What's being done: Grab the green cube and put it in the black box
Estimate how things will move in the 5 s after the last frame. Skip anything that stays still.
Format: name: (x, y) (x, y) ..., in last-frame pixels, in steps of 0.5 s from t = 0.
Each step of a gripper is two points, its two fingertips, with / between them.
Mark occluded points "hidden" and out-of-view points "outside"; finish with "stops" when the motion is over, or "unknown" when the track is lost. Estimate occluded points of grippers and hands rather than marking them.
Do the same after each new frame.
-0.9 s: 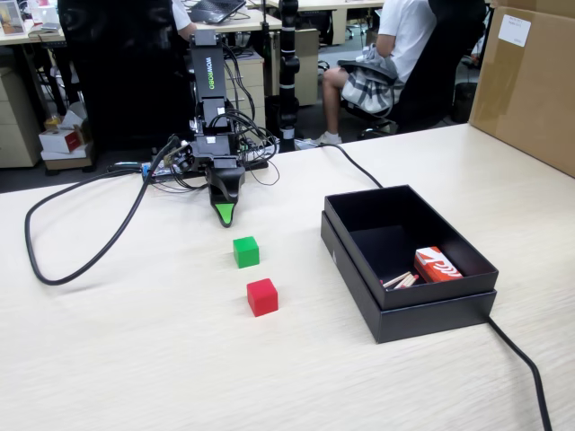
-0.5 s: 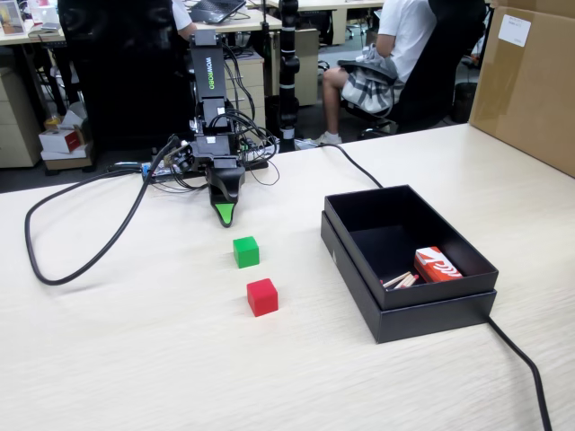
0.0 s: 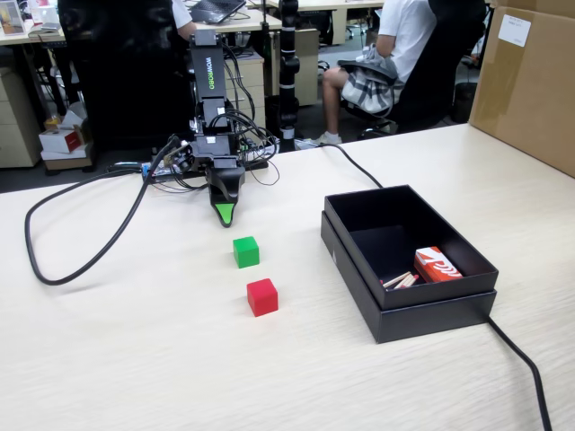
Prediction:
green cube: (246, 252) (246, 252) (246, 252) (246, 252) (246, 252) (246, 252) (246, 252) (246, 252) (246, 252) (246, 252) (245, 233)
black robot gripper: (226, 225)/(231, 203) (226, 225)/(231, 203) (226, 225)/(231, 203) (226, 225)/(231, 203) (226, 225)/(231, 203) (226, 225)/(232, 204) (224, 213)/(226, 210) (234, 220)/(236, 220) (240, 243)/(248, 254) (244, 256)/(251, 270) (243, 234)/(247, 248)

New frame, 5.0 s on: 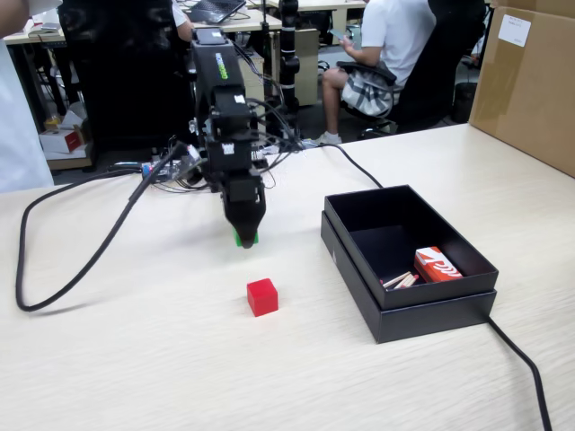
green cube: (245, 233) (308, 152) (358, 192) (372, 227) (380, 241) (390, 245) stops
black robot gripper: (243, 234)/(247, 248) (305, 165)/(325, 159) (352, 200)/(378, 193) (364, 225)/(395, 220) (364, 224)/(404, 214) (341, 197)/(378, 190) (270, 189)/(285, 185) (227, 198)/(229, 194) (229, 220)/(231, 210) (228, 226)/(232, 204) (227, 226)/(231, 203)

